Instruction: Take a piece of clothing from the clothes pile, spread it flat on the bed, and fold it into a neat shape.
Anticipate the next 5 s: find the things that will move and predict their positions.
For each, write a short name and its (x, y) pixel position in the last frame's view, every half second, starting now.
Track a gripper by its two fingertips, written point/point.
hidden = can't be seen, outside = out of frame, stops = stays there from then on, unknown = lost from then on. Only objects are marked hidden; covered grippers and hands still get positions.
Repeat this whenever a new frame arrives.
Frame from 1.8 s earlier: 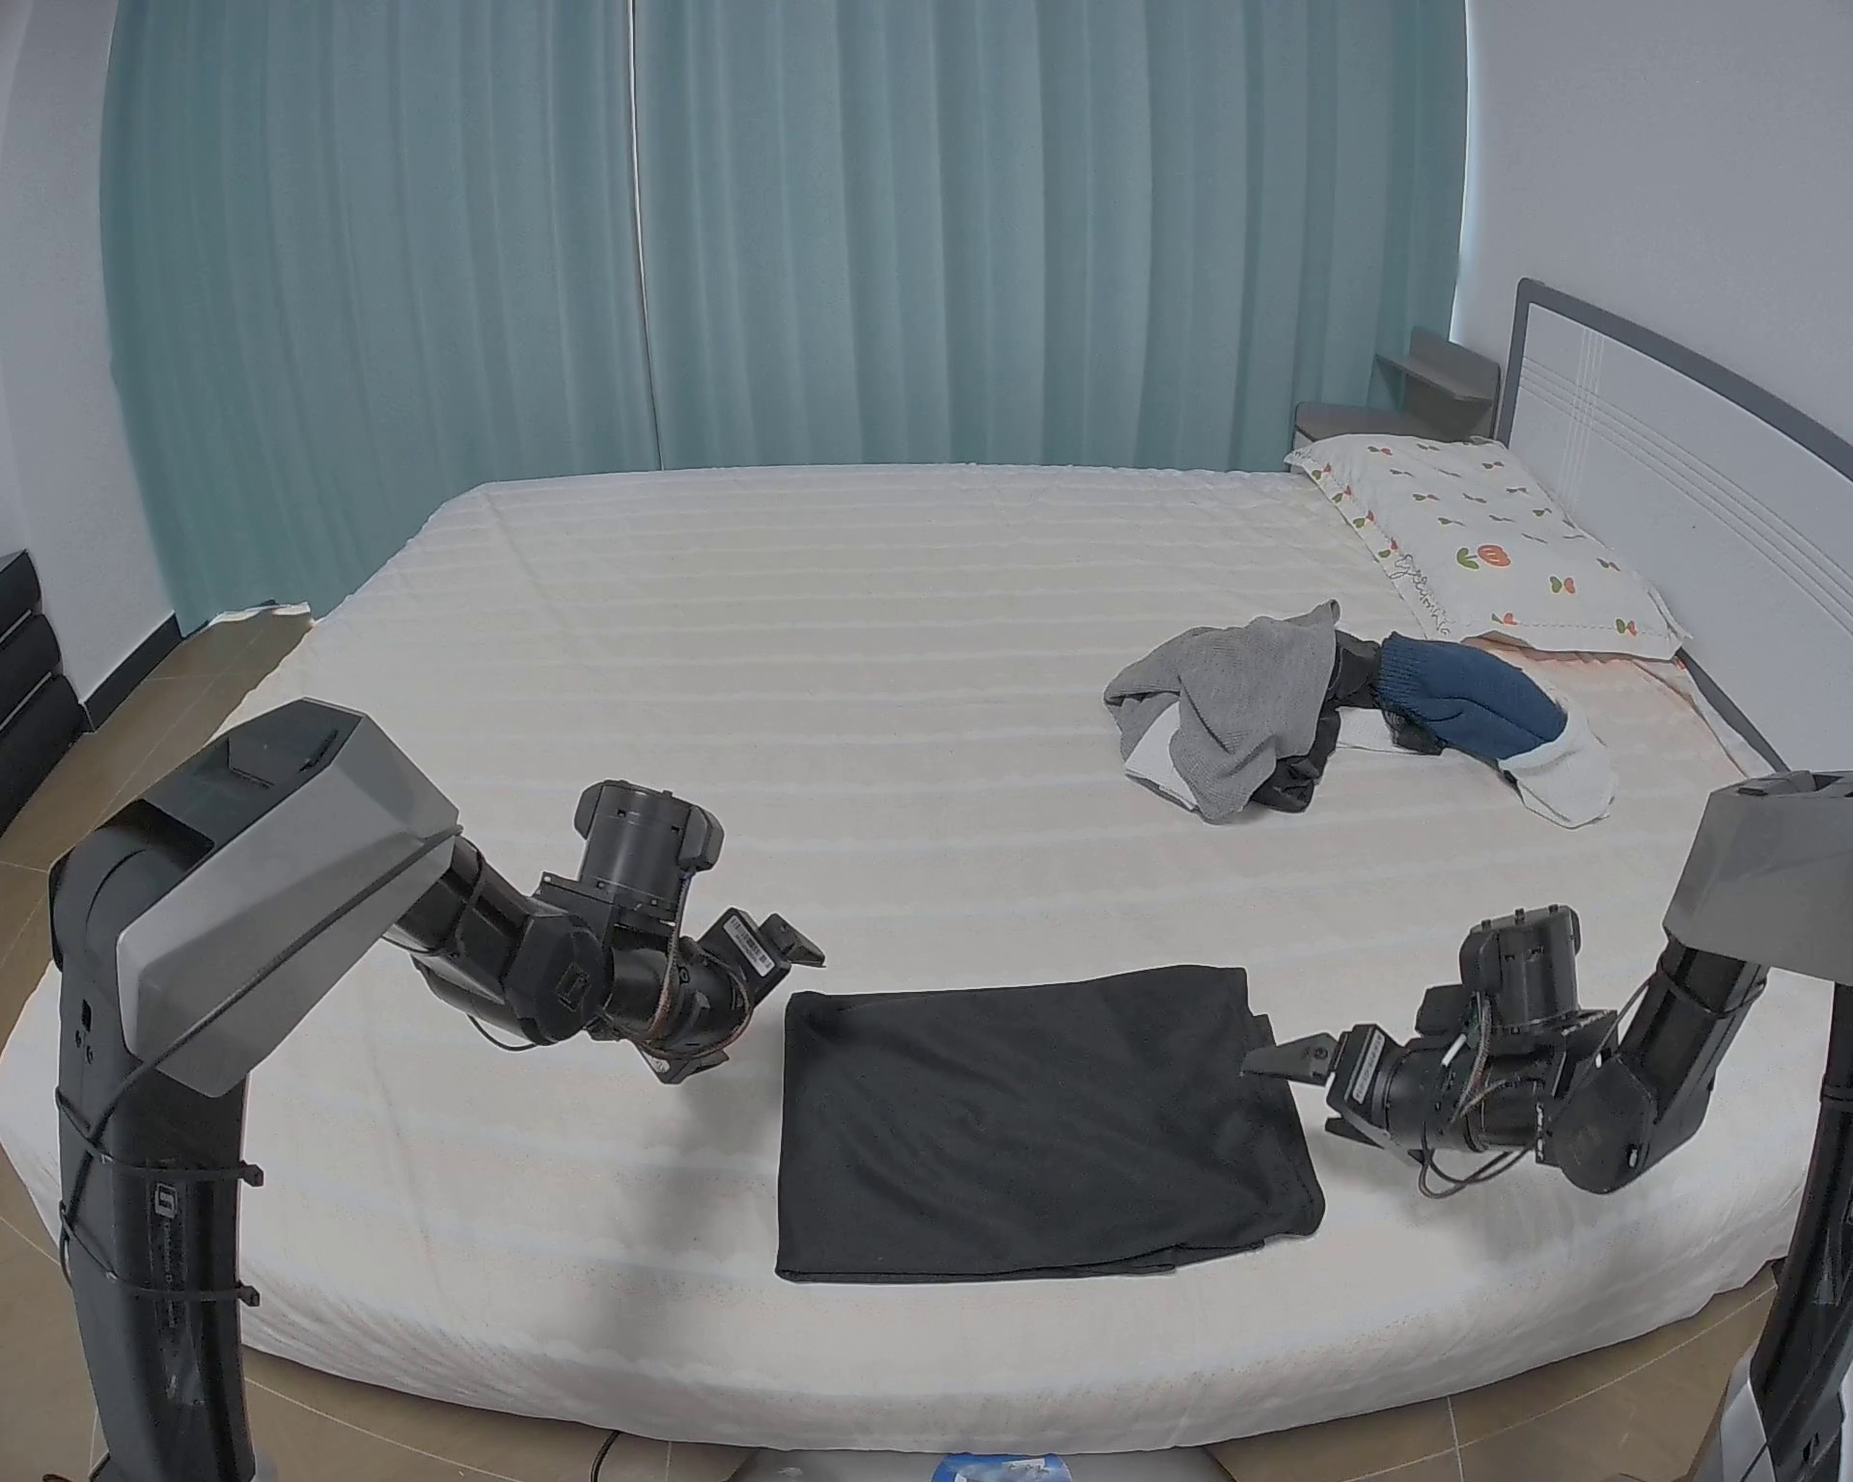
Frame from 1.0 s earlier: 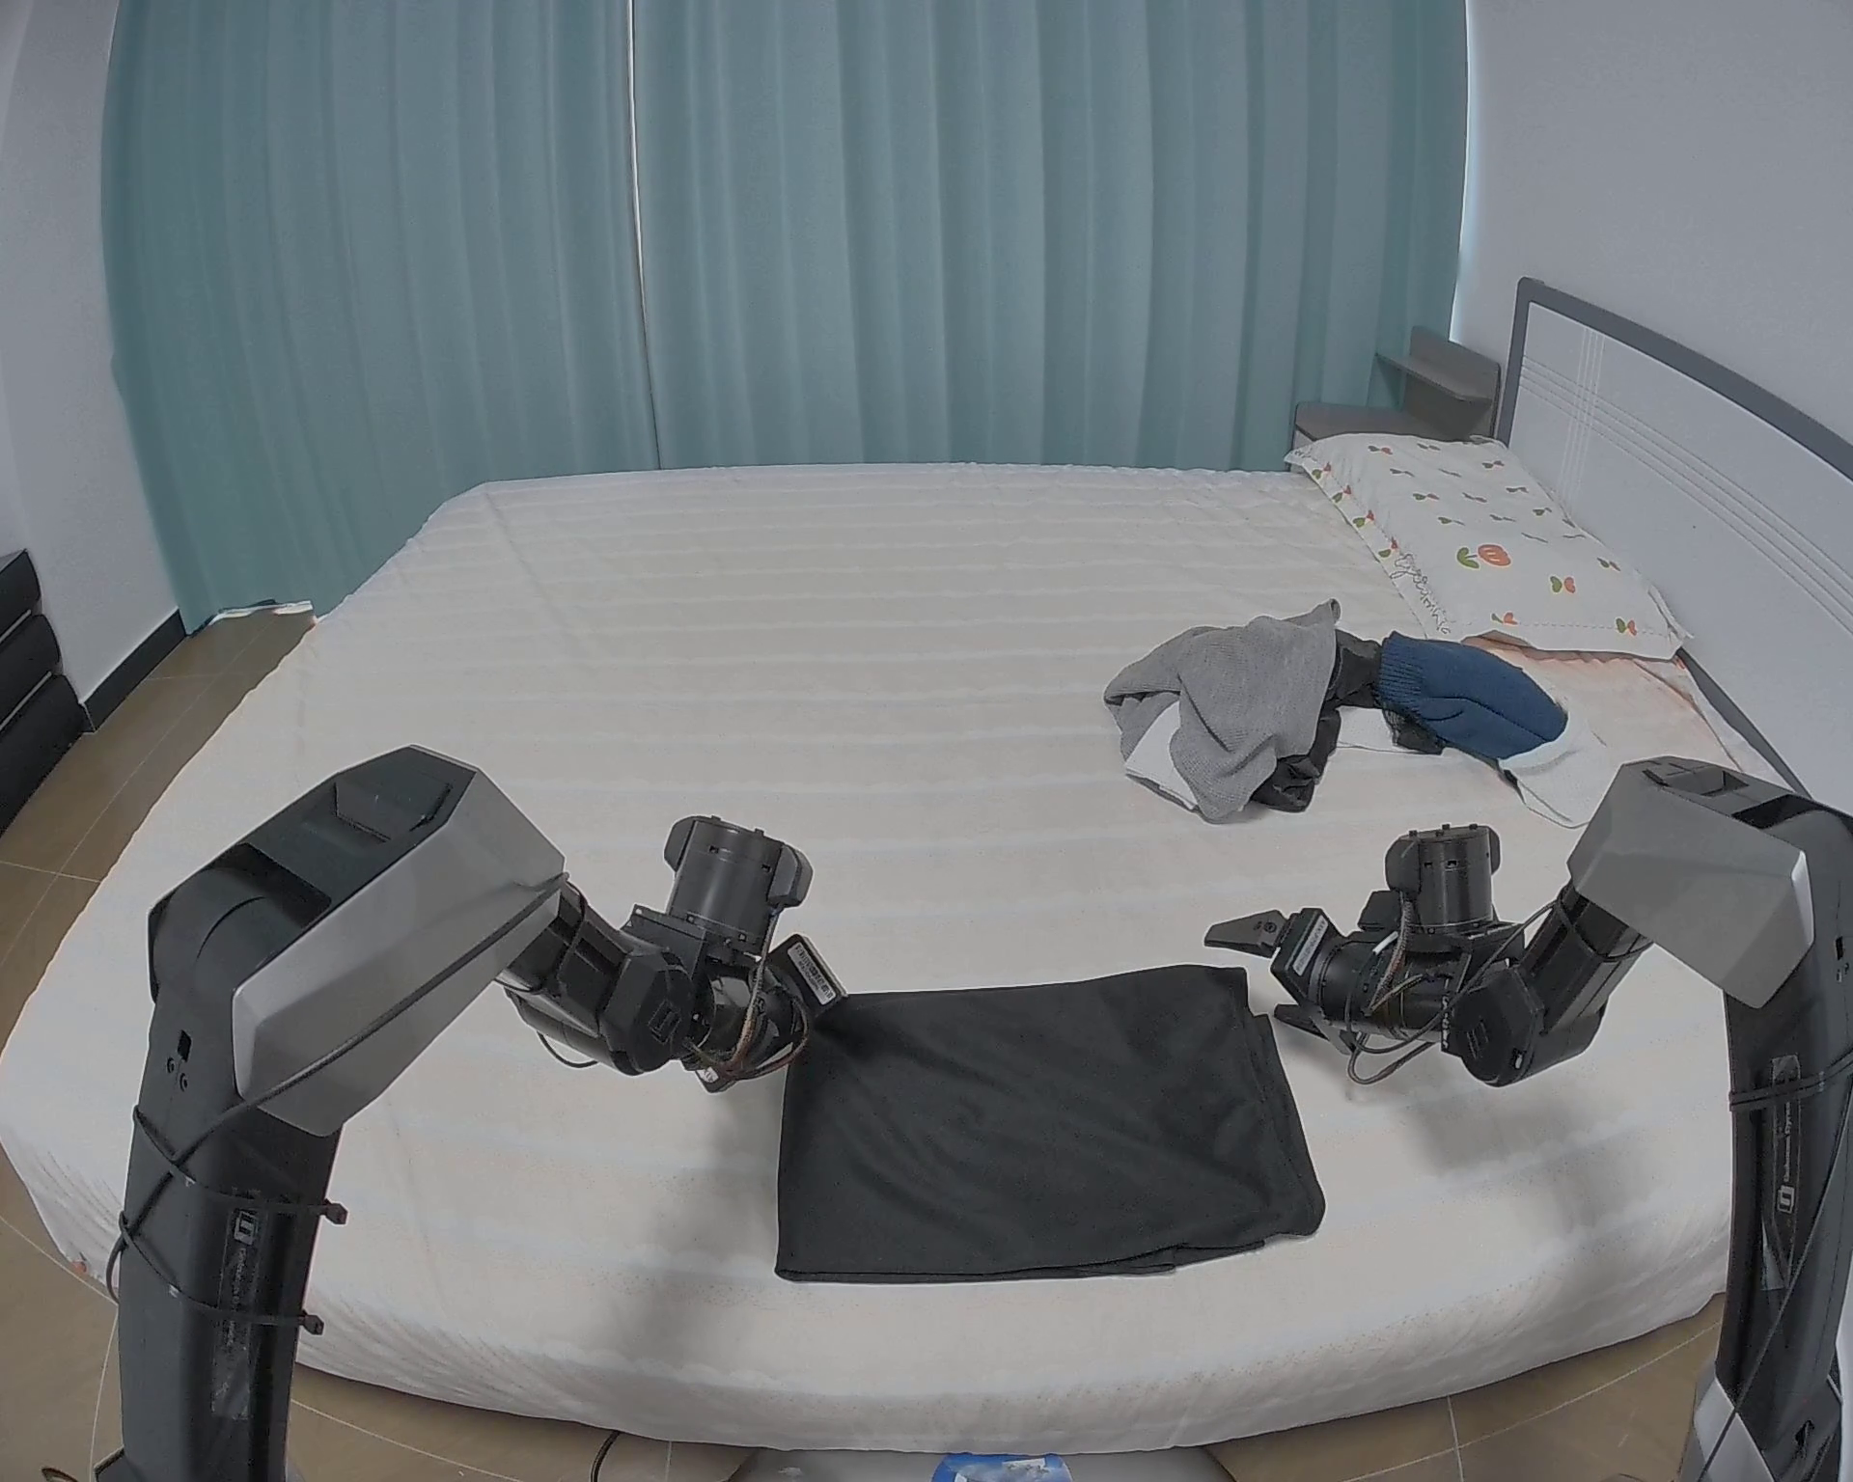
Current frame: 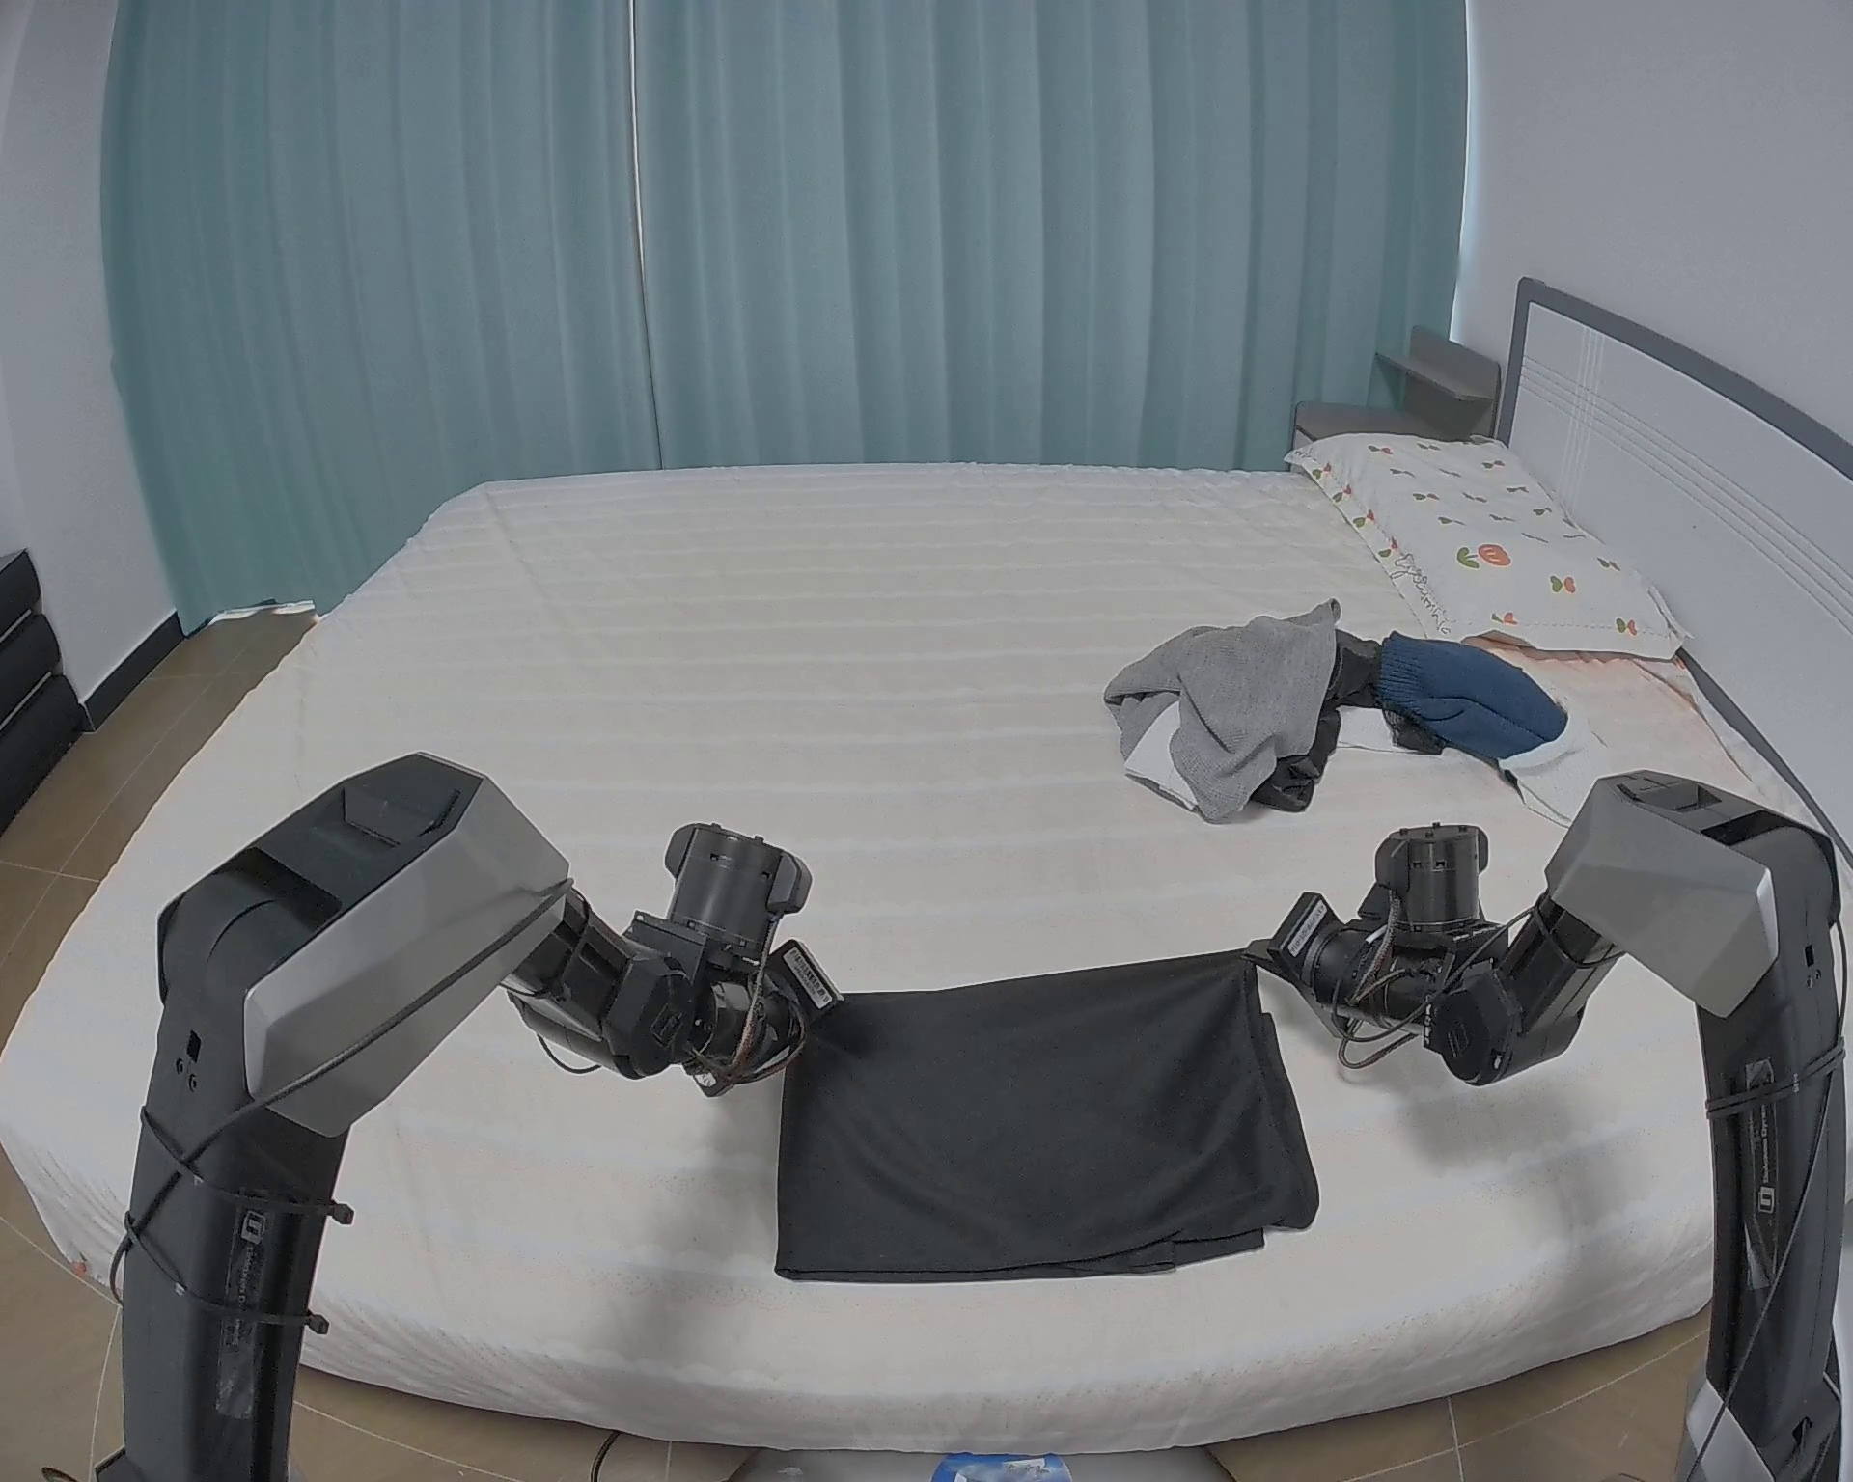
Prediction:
robot's left gripper: (788, 1023)/(794, 1019) (752, 1056)/(842, 981) (741, 1047)/(825, 953) (720, 1048)/(800, 949) (720, 1047)/(800, 948) (720, 1046)/(801, 948) (723, 1058)/(808, 964) (740, 1105)/(849, 1046) (765, 1128)/(877, 1078) (814, 1111)/(821, 1108) (792, 1112)/(800, 1109)
robot's right gripper: (1256, 937)/(1260, 941) (1232, 923)/(1290, 995) (1252, 1032)/(1328, 1100) (1246, 1130)/(1326, 1189) (1302, 1182)/(1307, 1184) (1316, 1197)/(1321, 1199) (1300, 1175)/(1350, 1201) (1309, 1098)/(1383, 1160) (1311, 1087)/(1383, 1151) stops

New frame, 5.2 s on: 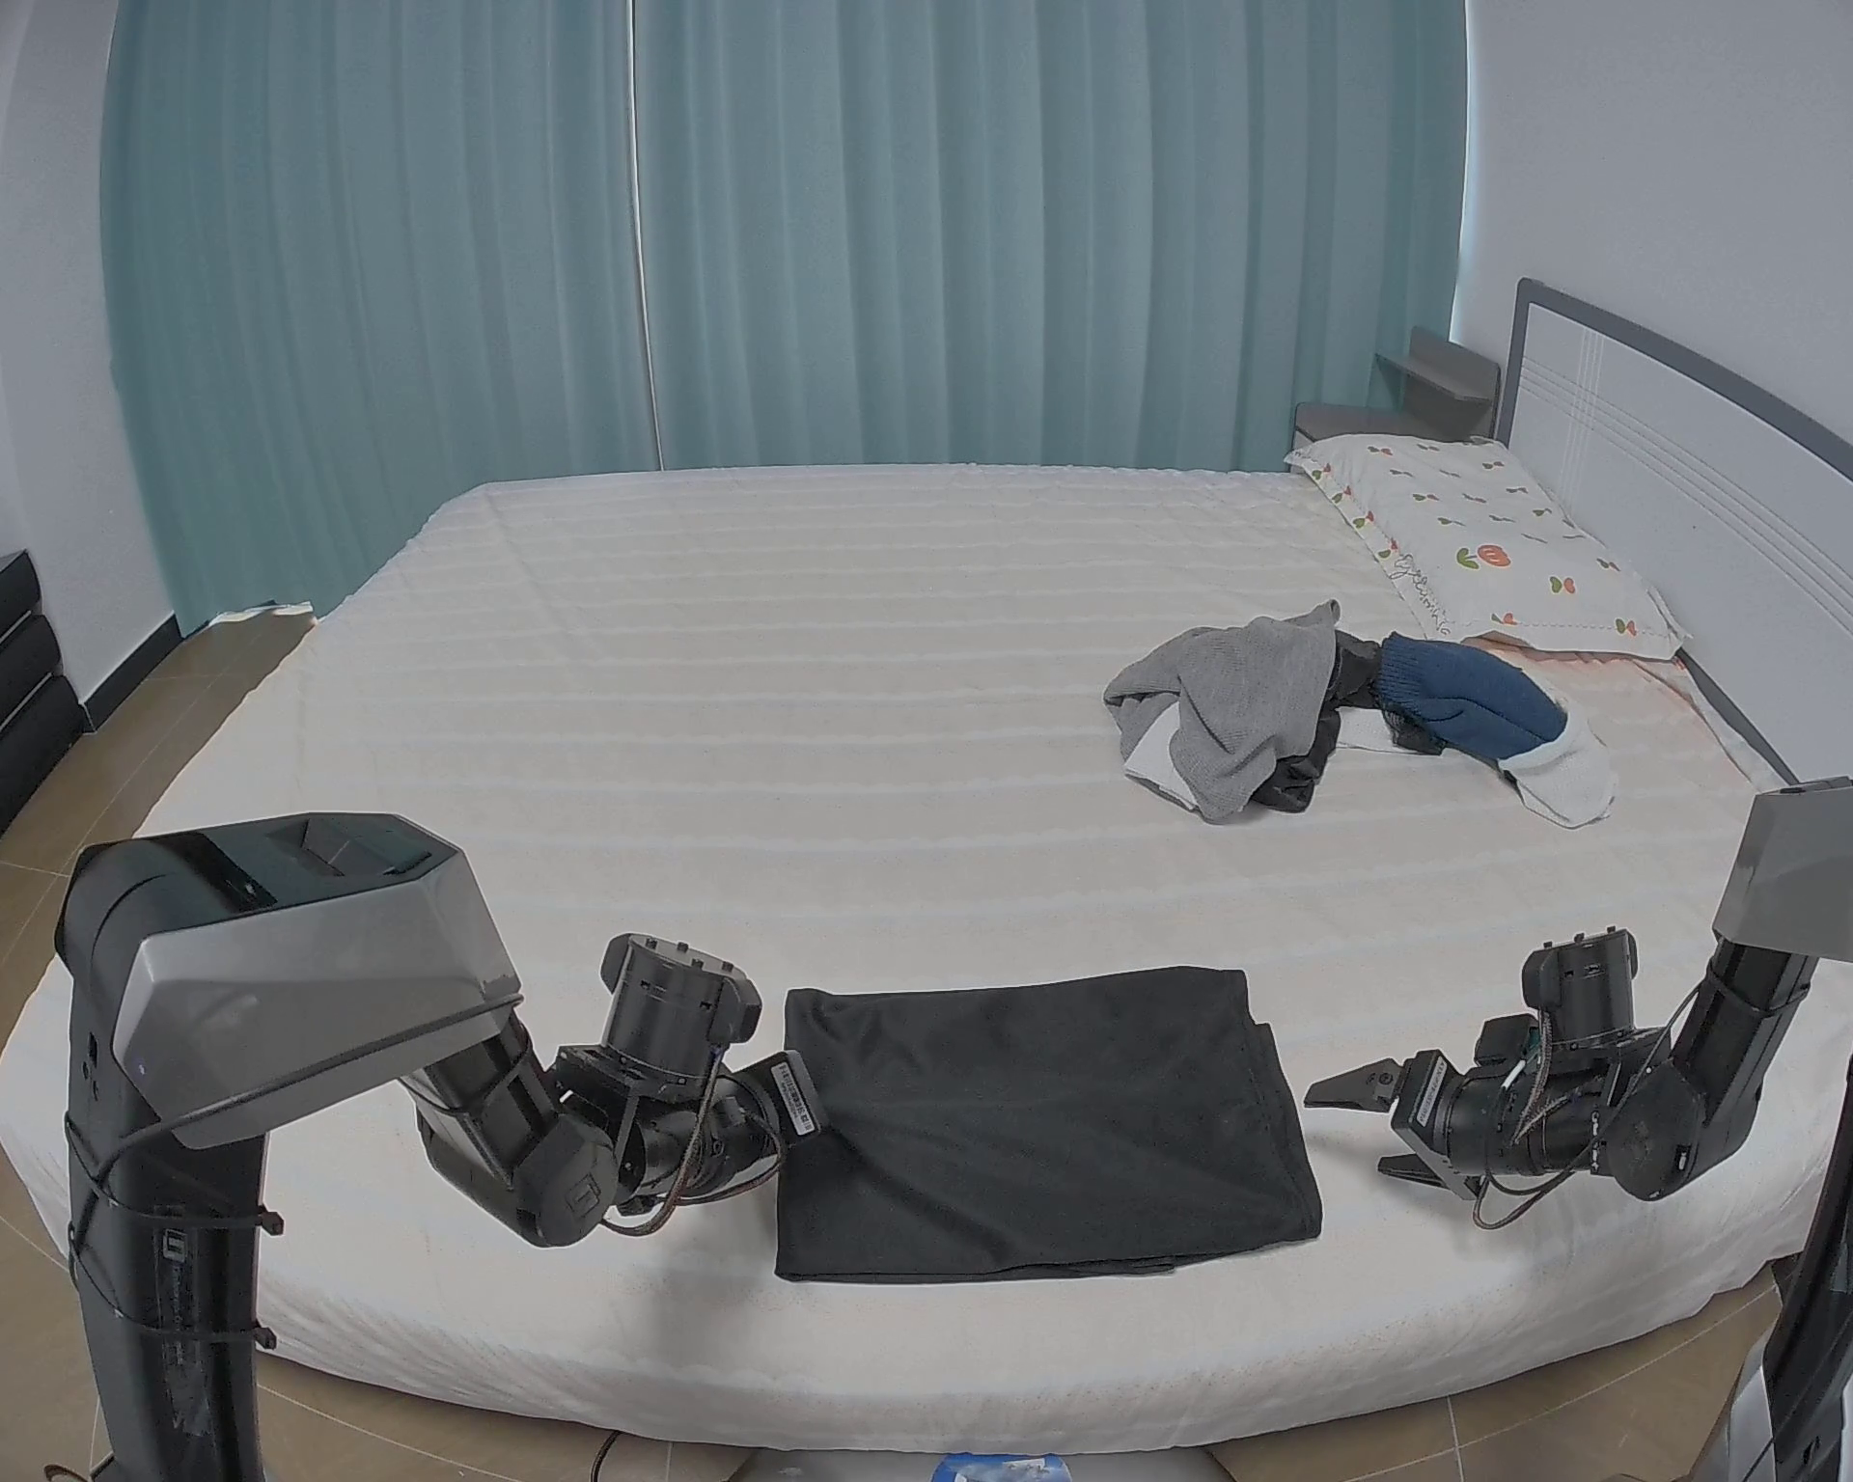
folded black garment: (1039, 1129) (1034, 1129) (1029, 1130) (1024, 1131) (1022, 1133) (1020, 1138) (1017, 1144) (1014, 1149) (1011, 1155) (1016, 1169) (1016, 1169)
robot's left gripper: (792, 1108)/(800, 1105) (782, 1117)/(789, 1113) (765, 1115)/(773, 1112) (761, 1114)/(769, 1111) (761, 1115)/(768, 1111) (759, 1109)/(766, 1105) (752, 1116)/(759, 1112) (750, 1120)/(757, 1116) (753, 1127)/(760, 1123) (710, 1154)/(811, 1094) (699, 1147)/(811, 1078)

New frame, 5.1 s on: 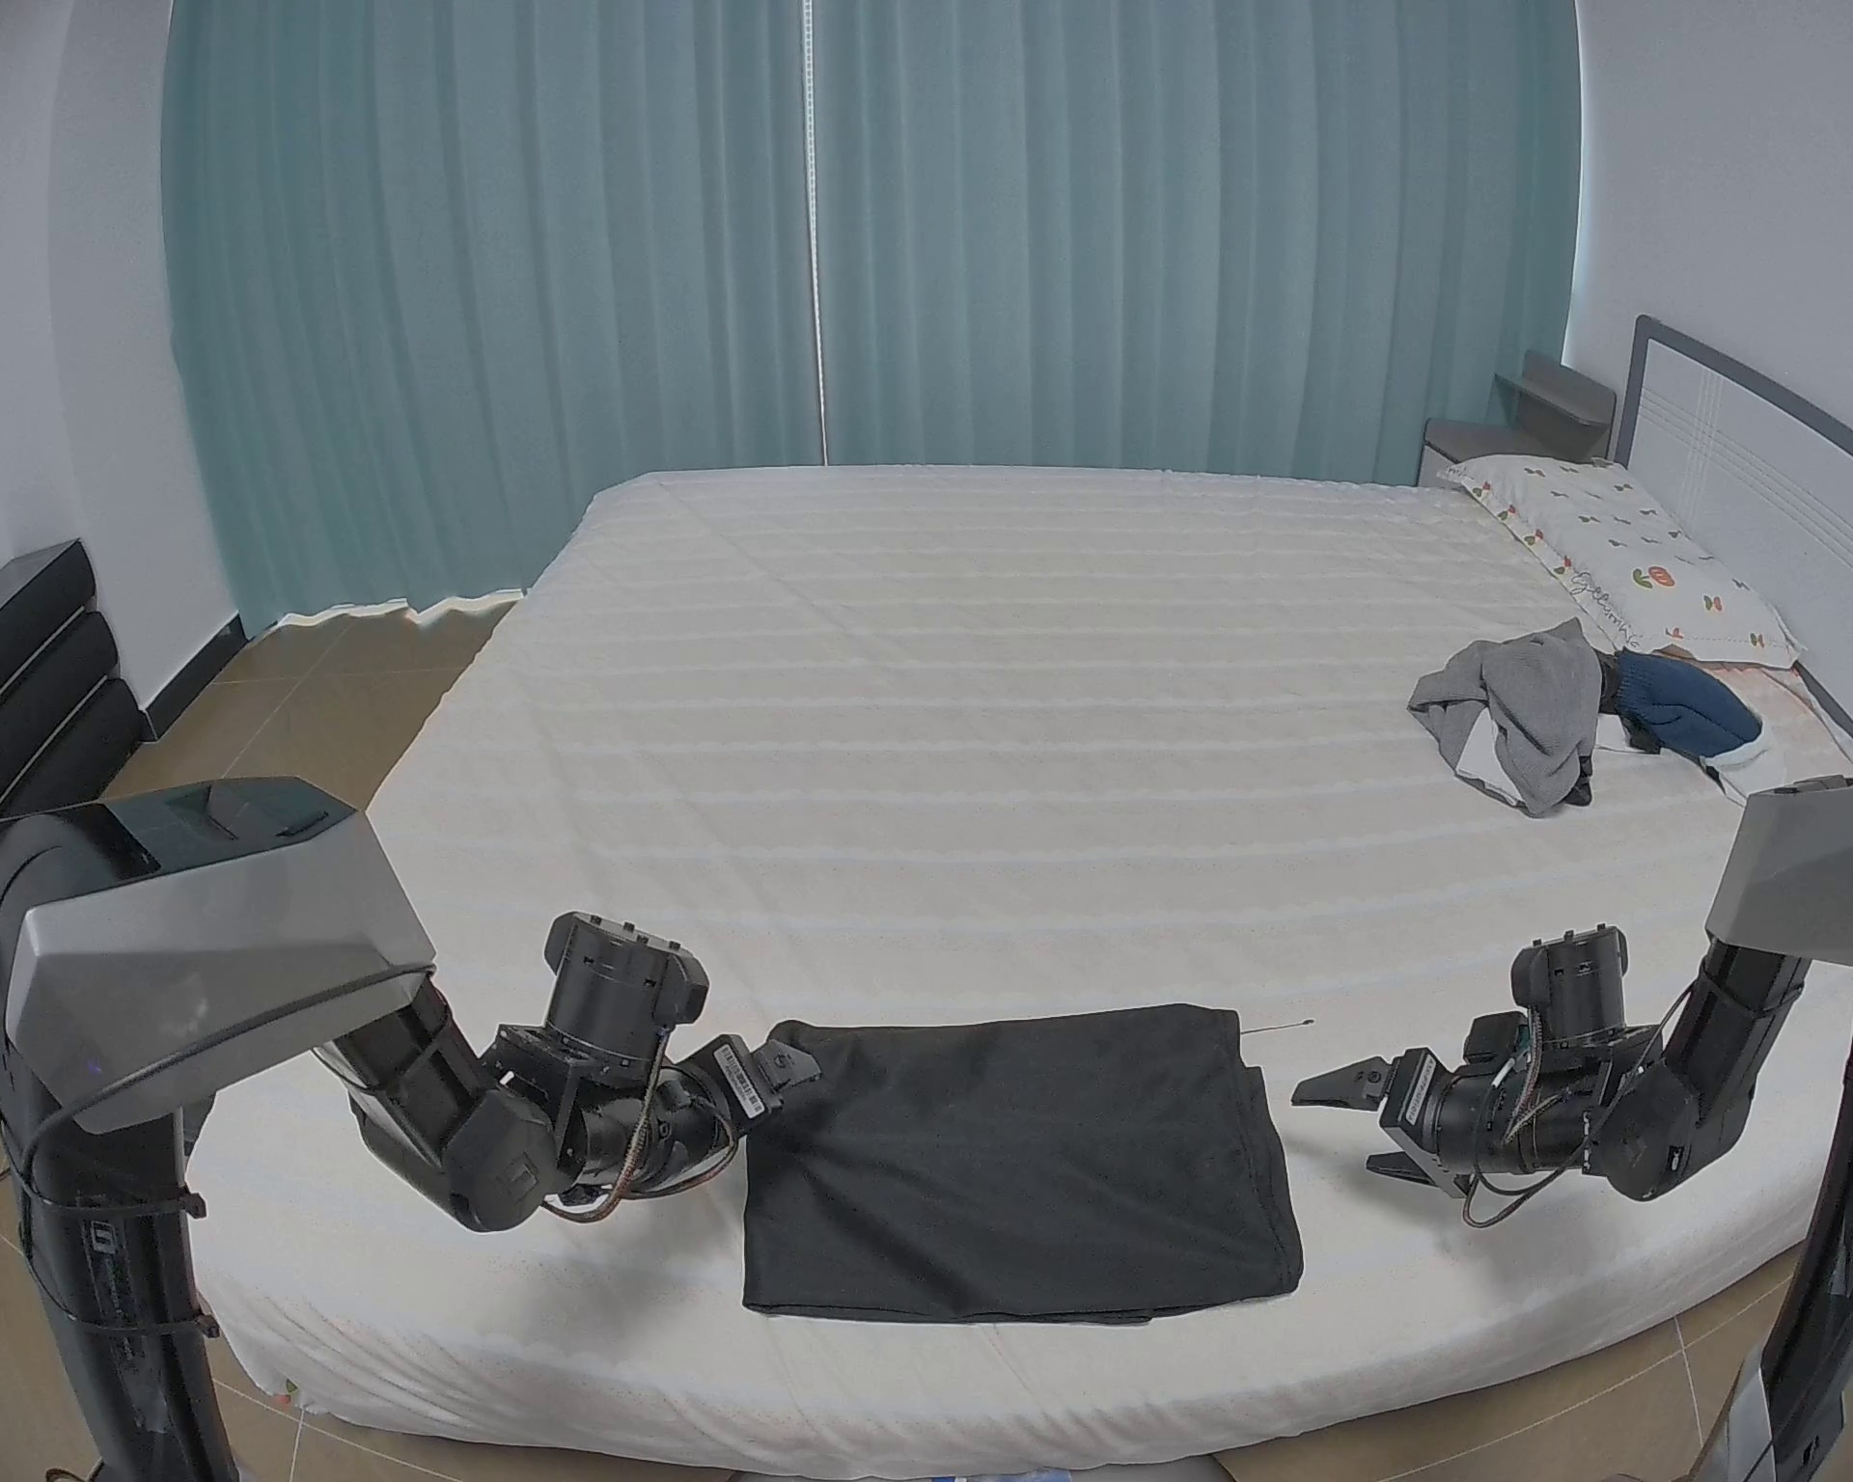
robot's left gripper: (691, 1135)/(803, 1064) (642, 1050)/(756, 968) (454, 897)/(583, 799) (114, 921)/(205, 813) outside outside outside (12, 1200)/(124, 1231) (69, 1214)/(196, 1285) (55, 1216)/(173, 1266) (101, 1237)/(236, 1319)
robot's right gripper: (1300, 1078)/(1371, 1144) (1262, 1030)/(1347, 1092) (1402, 886)/(1488, 955) (1721, 953)/(1780, 971) (1820, 1178)/outside (1840, 1219)/outside outside (1781, 1204)/outside (1770, 1214)/outside (1740, 1246)/(1839, 1178) (1738, 1247)/(1838, 1178)

